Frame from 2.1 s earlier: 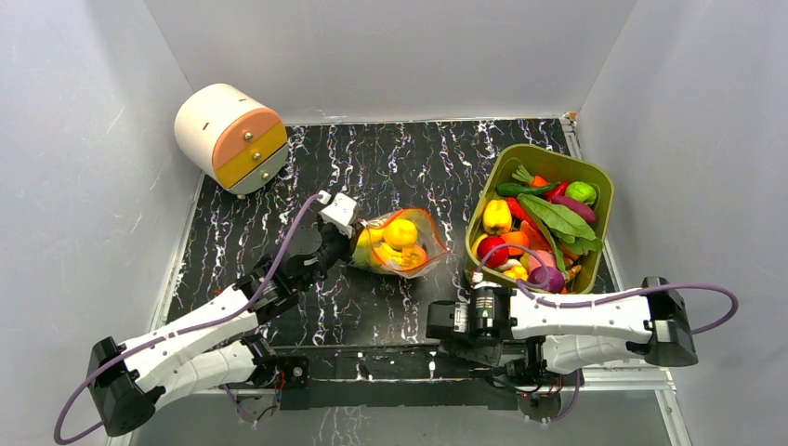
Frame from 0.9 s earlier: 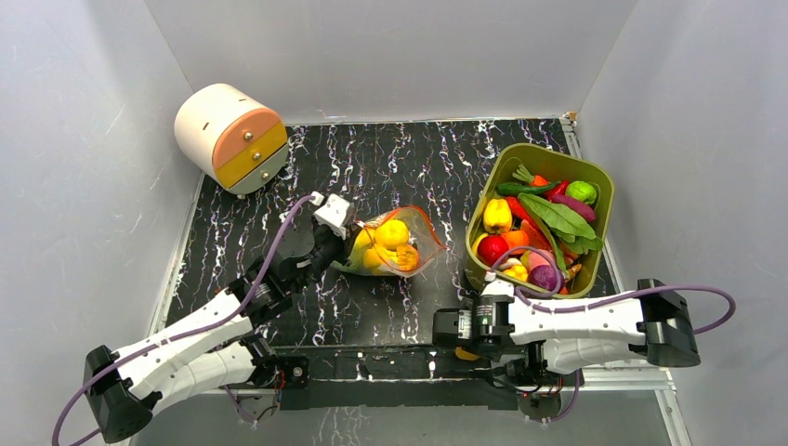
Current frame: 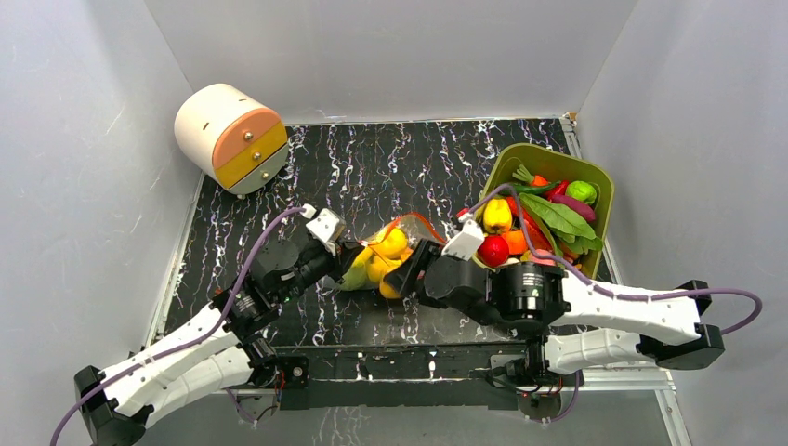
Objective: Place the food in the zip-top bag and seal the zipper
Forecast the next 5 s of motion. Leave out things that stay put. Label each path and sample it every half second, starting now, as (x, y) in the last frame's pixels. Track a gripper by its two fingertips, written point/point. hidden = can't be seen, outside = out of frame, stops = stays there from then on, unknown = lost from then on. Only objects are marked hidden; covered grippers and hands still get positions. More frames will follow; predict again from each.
clear zip-top bag with red zipper: (389, 254) (385, 259) (382, 263) (380, 267) (378, 269) (377, 269) (376, 271) (375, 273) stops
small orange fruit: (392, 287) (388, 266) (385, 254) (381, 256) (376, 264) (373, 268) (372, 270) (372, 271) (369, 273) stops
yellow banana bunch: (380, 265) (380, 271) (381, 276) (382, 280) (382, 283) (383, 285) stops
round green fruit: (353, 276) (353, 282) (352, 286) (352, 288) (351, 292) (350, 294) (349, 297) (347, 299) stops
orange-pink peach: (409, 261) (413, 265) (415, 268) (415, 271) (415, 275) (415, 276) (414, 277) (412, 277) (408, 277) stops
robot's left gripper: (364, 244)/(364, 244) (367, 250)/(367, 250) (367, 252)/(367, 252) (368, 255)/(368, 255) (367, 256)/(367, 256) (367, 257)/(367, 257) (367, 257)/(367, 257) (364, 260)/(364, 260) (362, 260)/(362, 260) (365, 252)/(372, 266) (373, 262)/(373, 264)
robot's right gripper: (390, 278)/(408, 284) (409, 231)/(426, 238) (391, 247)/(419, 248) (384, 263)/(393, 245) (373, 258)/(374, 244) (366, 262)/(366, 251) (364, 257)/(364, 254) (367, 258)/(367, 256) (375, 258)/(375, 257) stops

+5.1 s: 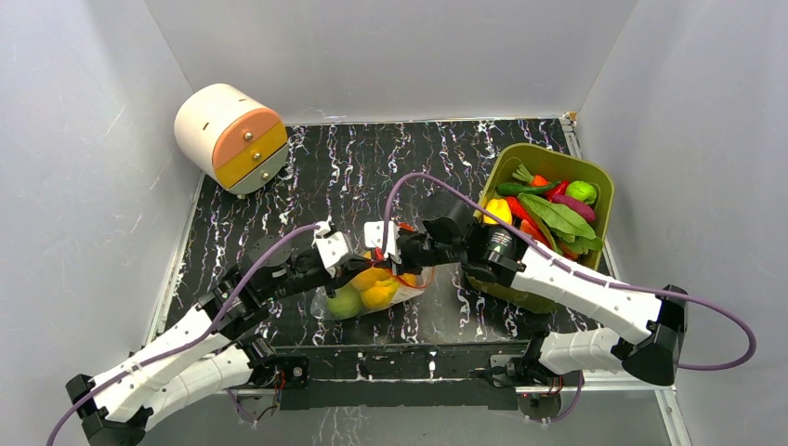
clear zip-top bag with red zipper: (372, 276) (368, 284) (393, 276) (404, 272) (398, 273) (390, 277) (380, 276) (373, 272) (376, 267) (395, 244) (380, 193)
small orange fruit: (363, 277) (361, 276) (381, 264) (389, 261) (384, 262) (374, 268) (361, 269) (349, 268) (352, 264) (373, 239) (357, 199)
yellow banana bunch: (379, 290) (378, 291) (400, 279) (409, 275) (404, 274) (395, 278) (384, 277) (376, 273) (379, 268) (395, 244) (376, 188)
round green fruit: (343, 302) (343, 307) (371, 293) (382, 288) (380, 291) (368, 295) (356, 296) (346, 295) (350, 289) (385, 270) (357, 210)
orange-pink peach: (405, 278) (405, 277) (421, 272) (428, 270) (423, 268) (419, 273) (410, 275) (402, 273) (405, 268) (426, 236) (391, 201)
robot's left gripper: (372, 263)/(372, 263) (363, 261)/(363, 261) (346, 254)/(346, 254) (342, 246)/(351, 266) (370, 247)/(380, 270) (381, 258)/(381, 258) (363, 257)/(363, 257) (344, 254)/(344, 254) (341, 255)/(341, 255) (363, 219)/(363, 219) (338, 199)/(338, 199)
robot's right gripper: (373, 263)/(373, 262) (371, 259)/(371, 258) (391, 245)/(391, 244) (407, 245)/(407, 244) (392, 251)/(392, 250) (389, 250)/(389, 249) (400, 245)/(400, 244) (425, 230)/(425, 228) (434, 227)/(434, 226) (430, 170)/(431, 169) (432, 184)/(433, 183)

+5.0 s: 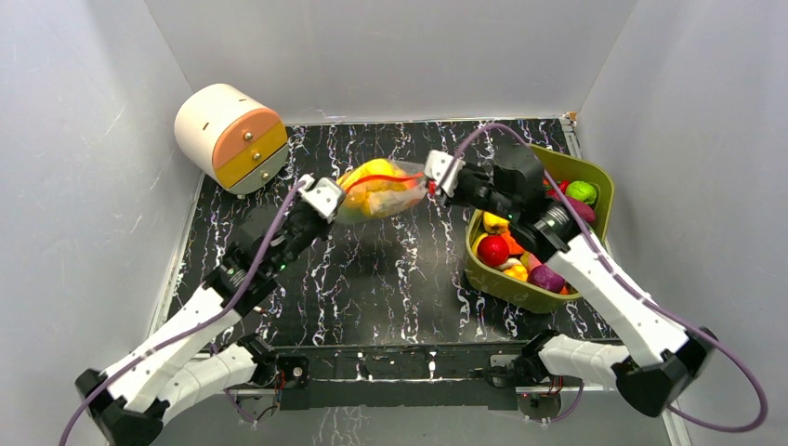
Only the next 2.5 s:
clear zip-top bag with red zipper: (379, 191) (378, 248) (377, 264) (377, 253) stops
small orange fruit: (356, 197) (353, 241) (352, 253) (353, 242) (355, 236) (356, 234)
yellow banana bunch: (376, 185) (383, 250) (385, 272) (383, 262) stops
round green fruit: (356, 207) (355, 266) (356, 287) (357, 279) stops
orange-pink peach: (389, 200) (399, 250) (404, 265) (405, 256) (404, 251) (404, 249)
robot's left gripper: (343, 194)/(343, 194) (346, 231)/(346, 231) (346, 234)/(349, 236) (324, 195)/(355, 209) (295, 196)/(334, 202) (290, 225)/(325, 233)
robot's right gripper: (431, 173)/(431, 172) (422, 222)/(422, 221) (415, 210)/(415, 208) (403, 207)/(419, 171) (411, 203)/(441, 186) (444, 205)/(474, 197)

